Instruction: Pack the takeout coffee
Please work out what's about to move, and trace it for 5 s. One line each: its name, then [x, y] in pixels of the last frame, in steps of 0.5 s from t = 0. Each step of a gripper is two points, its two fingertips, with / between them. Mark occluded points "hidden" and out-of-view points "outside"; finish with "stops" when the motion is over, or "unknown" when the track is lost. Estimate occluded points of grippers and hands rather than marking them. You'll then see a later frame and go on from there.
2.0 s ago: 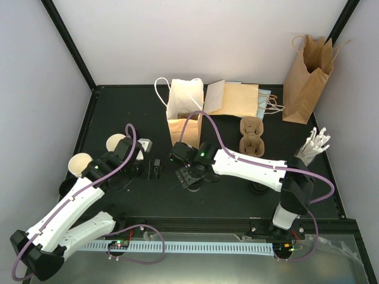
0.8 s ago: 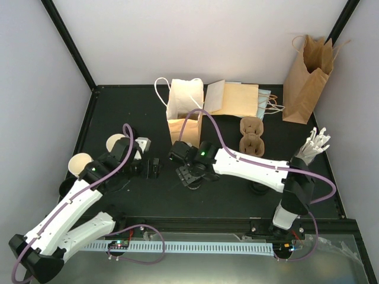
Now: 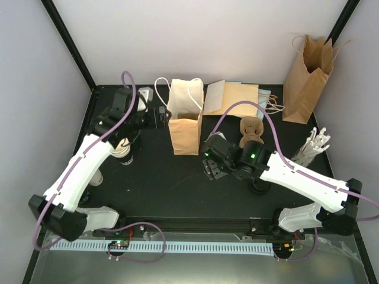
tan paper bag with white handles: [185, 117] [185, 117] [184, 122] [179, 128] [183, 141] [187, 151] [186, 158] [186, 166] [186, 172] [185, 175] [185, 175]
black lidded coffee cup: [214, 168] [219, 167] [223, 159] [232, 145] [228, 135] [211, 144] [204, 163] [201, 169] hidden hidden hidden
brown pulp cup carrier: hidden hidden [183, 131] [176, 135] [178, 143] [183, 149] [185, 152] [189, 157] [192, 162] stops
left gripper: [172, 113]/[171, 120] [174, 104]/[173, 110] [171, 107]/[169, 112] [164, 120]/[162, 124] [167, 137]/[166, 140] [171, 148]/[169, 151] [174, 151]/[172, 154] [176, 157]/[175, 160] [176, 162]/[174, 164] stops
right gripper: [208, 177]/[217, 161] [214, 177]/[219, 159] [220, 170]/[221, 151] [229, 156]/[230, 136] [226, 147]/[226, 126] [211, 156]/[211, 134] [204, 175]/[206, 153] [197, 180]/[198, 159] [185, 180]/[189, 161] [180, 179]/[188, 162] [179, 177]/[190, 163]

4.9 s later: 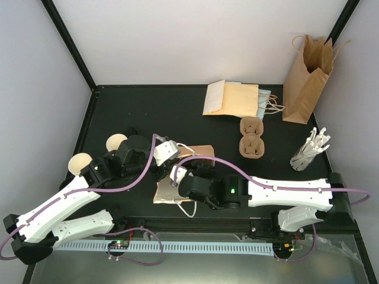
tan paper bag with white handles: [185, 175] [184, 176] [188, 179] [190, 181] [191, 182] [192, 183] [192, 183] [192, 183] [191, 187] [190, 190] [190, 191]
left gripper: [175, 164]/[173, 167] [174, 164]/[172, 167] [174, 164]/[172, 167] [175, 163]/[172, 168] [171, 156]/[173, 167] [164, 147]/[174, 164] [166, 142]/[170, 152] [167, 136]/[167, 141] [177, 141]/[176, 145] [182, 151]/[180, 155] [184, 156]/[182, 158]
right gripper: [179, 177]/[190, 163] [178, 177]/[192, 164] [177, 176]/[194, 166] [177, 177]/[195, 167] [177, 177]/[196, 168] [176, 177]/[196, 170] [176, 177]/[195, 170] [175, 177]/[195, 171] [172, 183]/[193, 180] [172, 186]/[192, 185] [172, 186]/[192, 185]

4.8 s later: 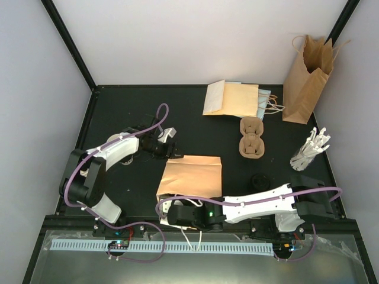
tan paper bag with white handles: [189, 191] [191, 191] [190, 191] [190, 191] [189, 190] [189, 190] [189, 191] [189, 180] [193, 170] [197, 160] [199, 155]
left gripper: [184, 156]/[182, 158] [184, 156]/[182, 159] [184, 156]/[182, 159] [184, 156]/[182, 159] [183, 156]/[181, 158] [182, 156]/[180, 159] [182, 159]/[179, 162] [179, 154]/[177, 158] [174, 149]/[173, 153] [170, 144]/[169, 147] [167, 143]/[167, 145]
right gripper: [172, 188]/[192, 186] [172, 184]/[192, 183] [171, 182]/[191, 181] [171, 179]/[191, 179] [171, 177]/[191, 177] [171, 175]/[191, 175] [171, 173]/[191, 173] [171, 173]/[191, 171] [175, 169]/[194, 165] [180, 165]/[198, 159] [182, 162]/[200, 156]

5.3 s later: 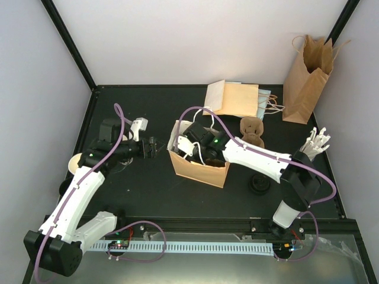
tan paper bag with white handles: [199, 155] [200, 154] [200, 153] [200, 156] [199, 159] [197, 164] [198, 171] [199, 179] [200, 187] [199, 197] [194, 200]
black lidded coffee cup: hidden hidden hidden hidden hidden [189, 164] [190, 170] [191, 177] [192, 184] [187, 193] [184, 195]
brown pulp cup carrier: [203, 163] hidden hidden hidden hidden hidden hidden hidden hidden [196, 202] [194, 205]
left gripper: [167, 143]/[166, 146] [168, 144]/[168, 147] [171, 141]/[170, 144] [171, 140]/[170, 143] [172, 138]/[171, 142] [176, 137]/[174, 141] [177, 139]/[176, 143] [178, 142]/[177, 146] [179, 144]/[177, 148] [182, 155]/[179, 160] [183, 163]/[178, 170]
right gripper: [182, 162]/[200, 156] [183, 160]/[201, 154] [184, 159]/[201, 153] [185, 155]/[204, 154] [186, 153]/[206, 156] [186, 156]/[205, 162] [186, 161]/[204, 169] [186, 168]/[204, 176] [186, 175]/[204, 184] [184, 178]/[201, 189] [182, 175]/[199, 186]

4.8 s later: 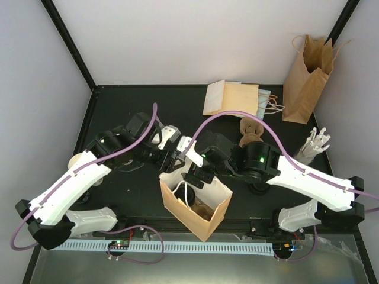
tan paper bag with white handles: [195, 200] [192, 201] [190, 199] [187, 183] [181, 146] [183, 119] [185, 119] stops
black lidded coffee cup: [185, 195] [184, 196] [183, 196] [180, 183] [175, 147] hidden hidden hidden hidden hidden hidden
brown pulp cup carrier: [194, 205] [192, 205] [191, 206] [188, 193] [182, 156] hidden hidden hidden hidden hidden hidden
left gripper: [185, 162]/[181, 168] [181, 165]/[173, 174] [178, 164]/[170, 173] [172, 151]/[168, 157] [167, 113]/[165, 118] [161, 94]/[159, 99] [160, 91]/[158, 100] [152, 107]/[150, 117] [142, 130]/[138, 139] [136, 141]/[131, 150] [134, 141]/[129, 150]
right gripper: [182, 179]/[200, 189] [180, 167]/[198, 181] [190, 148]/[205, 167] [207, 136]/[219, 153] [216, 124]/[224, 143] [214, 123]/[221, 142] [217, 120]/[223, 140] [220, 121]/[226, 140] [222, 122]/[230, 140] [217, 130]/[228, 148] [207, 139]/[221, 156]

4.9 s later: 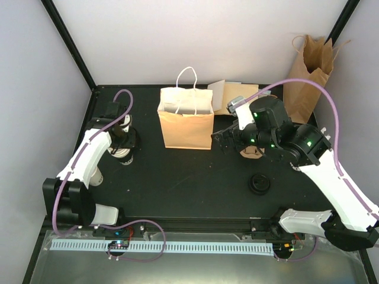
stack of black paper cups: [121, 150] [127, 151] [133, 153] [139, 157] [141, 160] [141, 159] [145, 158] [149, 158] [152, 158] [154, 159] [162, 168]
black paper cup with white rim: [119, 146] [124, 147] [129, 150] [134, 153] [136, 156] [136, 154] [136, 153] [138, 152] [140, 152] [136, 150] [115, 136]
left gripper: [134, 141]/[129, 150] [135, 141]/[129, 149] [139, 144]/[132, 152] [144, 148]/[136, 156] [146, 151]/[139, 158] [145, 149]/[138, 157] [144, 148]/[138, 156] [145, 147]/[139, 156] [146, 147]/[140, 156] [142, 145]/[137, 154] [121, 132]/[117, 143]
right gripper: [211, 136]/[224, 154] [184, 155]/[201, 171] [160, 166]/[179, 180] [146, 169]/[162, 171] [141, 169]/[153, 160] [142, 169]/[152, 157] [146, 169]/[155, 156] [149, 170]/[158, 155] [152, 169]/[160, 154] [154, 171]/[162, 156] [162, 179]/[169, 163]

